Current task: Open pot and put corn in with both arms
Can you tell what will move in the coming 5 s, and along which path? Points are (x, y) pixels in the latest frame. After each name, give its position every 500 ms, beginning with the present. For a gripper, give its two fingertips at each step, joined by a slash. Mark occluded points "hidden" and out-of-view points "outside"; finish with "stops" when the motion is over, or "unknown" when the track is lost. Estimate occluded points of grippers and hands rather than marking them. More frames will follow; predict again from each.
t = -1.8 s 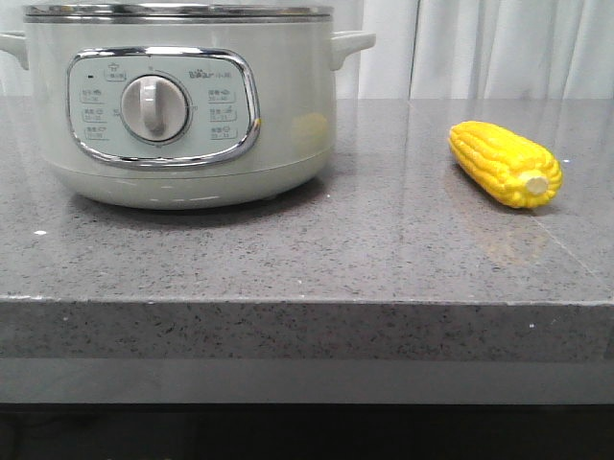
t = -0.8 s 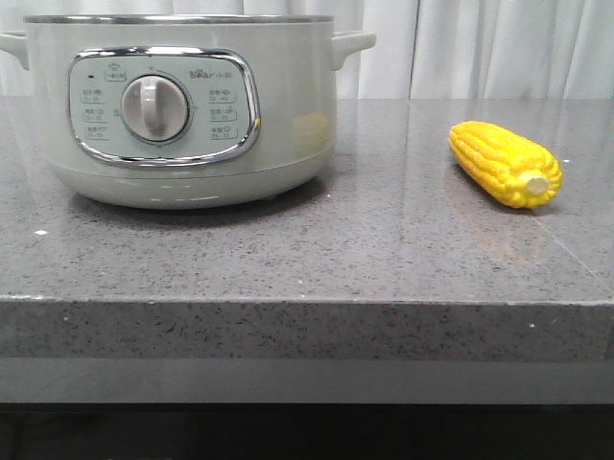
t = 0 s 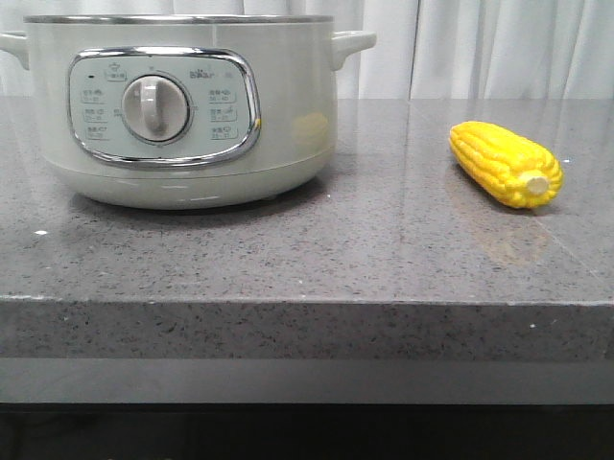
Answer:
yellow corn cob: (504, 164) (504, 164) (504, 164) (502, 144) (494, 56) hidden (201, 11) hidden hidden hidden hidden
robot's right gripper: outside outside (490, 115)/(559, 121) (486, 140)/(527, 144) outside outside (212, 8)/(255, 16) (219, 7)/(248, 12) outside outside outside

